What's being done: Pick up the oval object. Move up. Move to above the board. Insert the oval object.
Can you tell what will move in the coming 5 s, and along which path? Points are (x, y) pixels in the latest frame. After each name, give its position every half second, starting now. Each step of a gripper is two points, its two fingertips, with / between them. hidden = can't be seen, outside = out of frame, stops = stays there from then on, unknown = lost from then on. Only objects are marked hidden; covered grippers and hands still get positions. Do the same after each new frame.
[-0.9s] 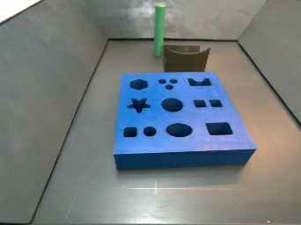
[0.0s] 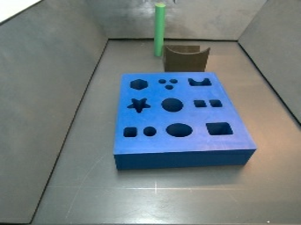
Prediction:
green oval peg: (159, 30) (160, 30) (160, 29) (160, 27) (162, 18) (169, 9) (169, 4) (164, 4) (155, 6) (144, 9) (146, 11)
gripper: (175, 4)/(148, 4) (168, 16)/(156, 16) (167, 16)/(155, 16) (168, 16)/(156, 16) (169, 6)/(157, 6) outside outside outside outside outside outside

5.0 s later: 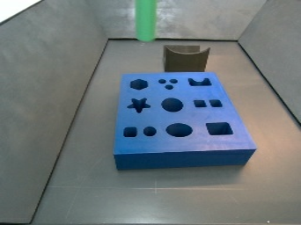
green oval peg: (146, 11) (168, 26) (174, 44) (171, 55) (172, 59) (174, 62) (180, 65) (186, 73) (185, 85) (188, 87) (188, 89)
gripper: outside outside (203, 2)/outside (196, 33)/(167, 24) (195, 40)/(173, 30) (196, 45)/(182, 34) (195, 49)/(191, 37) (203, 58)/(198, 47) (199, 72)/(194, 60) (203, 72)/(198, 60) (202, 79)/(199, 67)

